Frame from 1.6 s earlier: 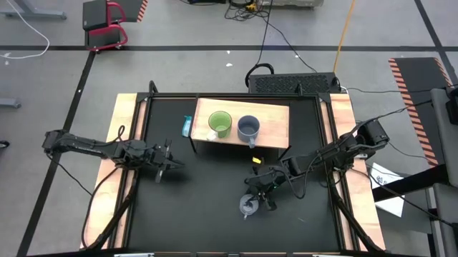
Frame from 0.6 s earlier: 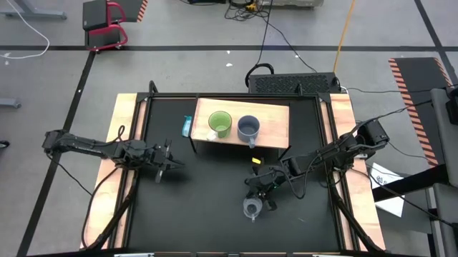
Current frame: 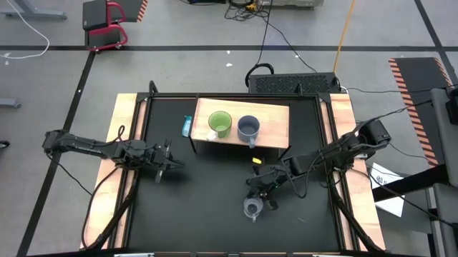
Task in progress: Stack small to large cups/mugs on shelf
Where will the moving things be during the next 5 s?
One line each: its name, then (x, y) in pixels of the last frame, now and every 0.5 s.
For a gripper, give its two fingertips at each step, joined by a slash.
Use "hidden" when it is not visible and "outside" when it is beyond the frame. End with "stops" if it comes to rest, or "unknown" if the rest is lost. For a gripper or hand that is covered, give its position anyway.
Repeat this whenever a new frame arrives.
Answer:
clear plastic mug: (253, 208) (255, 208) (257, 208) (258, 205) (259, 201) (263, 191) (263, 183) (263, 181) (264, 174) (268, 166) (269, 159)
right gripper: (245, 200)/(247, 201) (247, 200)/(249, 201) (249, 199)/(251, 201) (250, 196)/(252, 197) (251, 192)/(252, 193) (255, 181)/(256, 182) (256, 172)/(257, 173) (256, 171)/(258, 172) (258, 163)/(260, 164) (263, 153)/(264, 155) (264, 147)/(266, 148)

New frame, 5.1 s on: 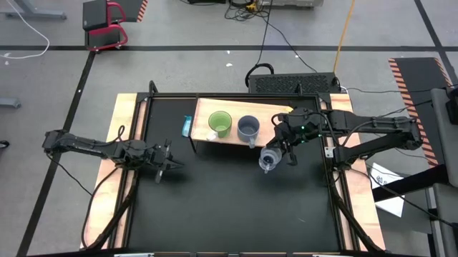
clear plastic mug: (270, 158) (270, 155) (269, 149) (270, 139) (272, 134) stops
right gripper: (265, 146)/(266, 147) (265, 142)/(266, 143) (266, 135)/(267, 137) (268, 126)/(269, 128) (269, 121)/(270, 123) stops

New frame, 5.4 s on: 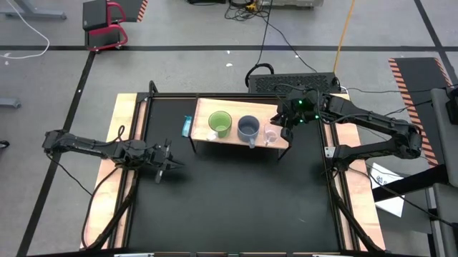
right gripper: (270, 119)/(270, 123) (270, 118)/(271, 123) (274, 117)/(274, 123) (285, 116)/(284, 122) (292, 117)/(291, 123) (300, 119)/(299, 124) (304, 126)/(304, 129) (303, 132)/(303, 133) (300, 136)/(300, 138) (295, 137)/(295, 138) (292, 139)/(292, 141)

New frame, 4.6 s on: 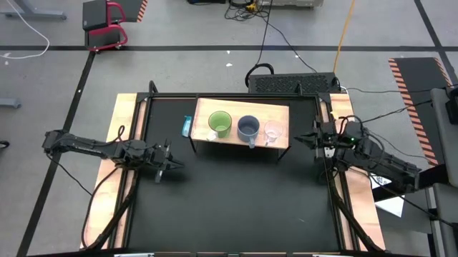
left gripper: (185, 164)/(184, 166) (183, 166)/(182, 168) (181, 168)/(181, 170) (181, 166)/(181, 168) (184, 158)/(184, 160) (185, 153)/(185, 154) (186, 153)/(186, 155) (186, 154)/(186, 155) (183, 160)/(183, 162) (181, 166)/(180, 168) (184, 160)/(183, 162)
right gripper: (293, 137)/(293, 138) (291, 140)/(291, 142) (290, 143)/(290, 145) (288, 146)/(288, 148) (288, 148)/(288, 150) (288, 147)/(288, 148) (291, 149)/(291, 150) (292, 153)/(292, 155) (293, 160)/(293, 162) stops

